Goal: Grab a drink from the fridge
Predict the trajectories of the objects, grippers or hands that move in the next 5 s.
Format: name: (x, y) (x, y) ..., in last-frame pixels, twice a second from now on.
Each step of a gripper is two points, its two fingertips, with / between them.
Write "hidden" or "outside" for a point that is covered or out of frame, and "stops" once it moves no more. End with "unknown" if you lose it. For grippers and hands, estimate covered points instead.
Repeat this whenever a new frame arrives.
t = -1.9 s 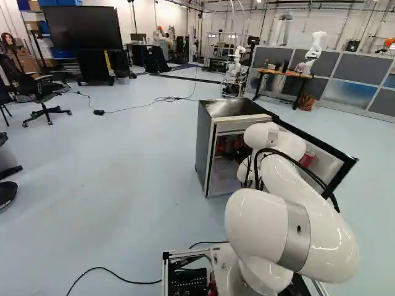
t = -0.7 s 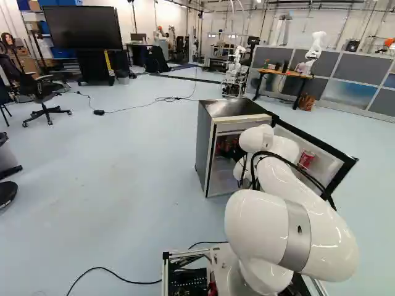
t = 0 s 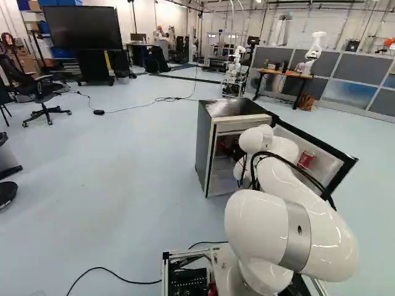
red soda can: (228, 146) (229, 146) (229, 146) (230, 147) (232, 149) (234, 151) (236, 152) (238, 151) (240, 149) (240, 145) (242, 141)
robot gripper: (223, 146)/(233, 144) (224, 146)/(234, 144) (224, 146)/(234, 144) (225, 147)/(235, 144) (227, 148)/(237, 146) (229, 150)/(239, 147) (231, 150)/(241, 147) (234, 150)/(244, 146) (236, 148)/(245, 144) (237, 144)/(246, 140) (238, 139)/(248, 136)

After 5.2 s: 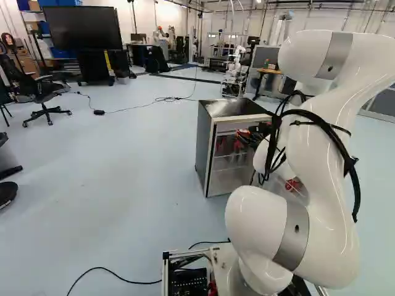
red soda can: (243, 139) (244, 133) (244, 128) (245, 124) (245, 120) (245, 116) (245, 113) (244, 111) (243, 109) (239, 108) (236, 107)
robot gripper: (238, 137)/(248, 134) (239, 132)/(249, 128) (241, 127)/(251, 123) (241, 122)/(251, 119) (241, 119)/(251, 115) (241, 115)/(251, 112) (241, 113)/(250, 109) (240, 111)/(250, 107) (239, 109)/(248, 105) (236, 107)/(245, 104) (232, 107)/(241, 104)

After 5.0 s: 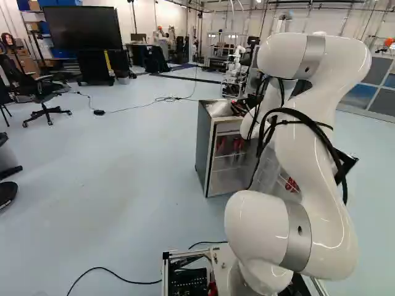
robot gripper: (232, 107)/(241, 104) (233, 106)/(244, 103) (234, 105)/(246, 102) (235, 104)/(249, 101) (246, 100)/(260, 96) (260, 95)/(273, 91) (275, 94)/(289, 91) (285, 95)/(299, 93) (295, 96)/(309, 94) (301, 98)/(316, 97) (305, 102)/(319, 101)

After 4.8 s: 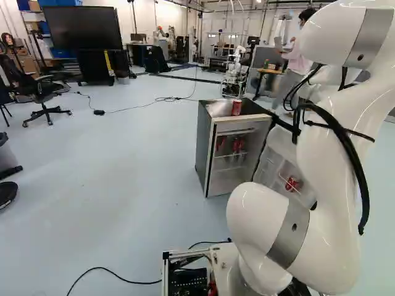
black mini fridge door: (297, 170) (297, 170) (297, 170) (297, 170) (295, 170) (285, 172) (275, 174) (265, 173) (256, 173) (251, 171) (247, 169)
robot gripper: (304, 100)/(318, 99) (306, 105)/(319, 105) (302, 115)/(315, 116) (299, 125)/(312, 126) (300, 131)/(314, 132) (302, 137)/(316, 139) (300, 142)/(315, 145) (301, 149)/(316, 151) (301, 155)/(316, 157) stops

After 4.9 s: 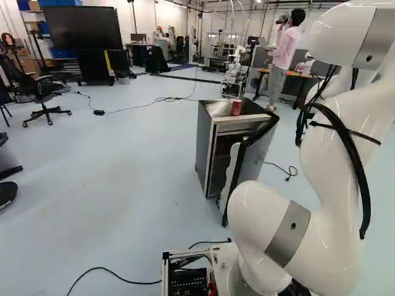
black mini fridge door: (247, 169) (246, 168) (245, 167) (245, 167) (245, 167) (245, 167) (245, 167) (243, 165) (242, 163) (241, 161) (240, 160)
robot gripper: (301, 154)/(316, 155) (296, 151)/(311, 153) (292, 149)/(307, 151) (290, 147)/(305, 149) (288, 145)/(302, 147) (283, 144)/(297, 146) (275, 141)/(289, 143) (266, 136)/(280, 138) (258, 131)/(272, 132) (251, 126)/(266, 127) (249, 124)/(264, 125)

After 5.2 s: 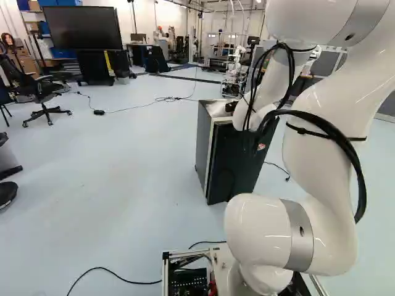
robot gripper: (248, 123)/(263, 125) (247, 122)/(261, 123) (246, 121)/(260, 122) (245, 120)/(260, 121) (244, 119)/(259, 121) (244, 120)/(259, 121) (247, 122)/(261, 123) (249, 121)/(264, 122) (250, 118)/(265, 120) (247, 115)/(262, 116) (244, 112)/(259, 113)

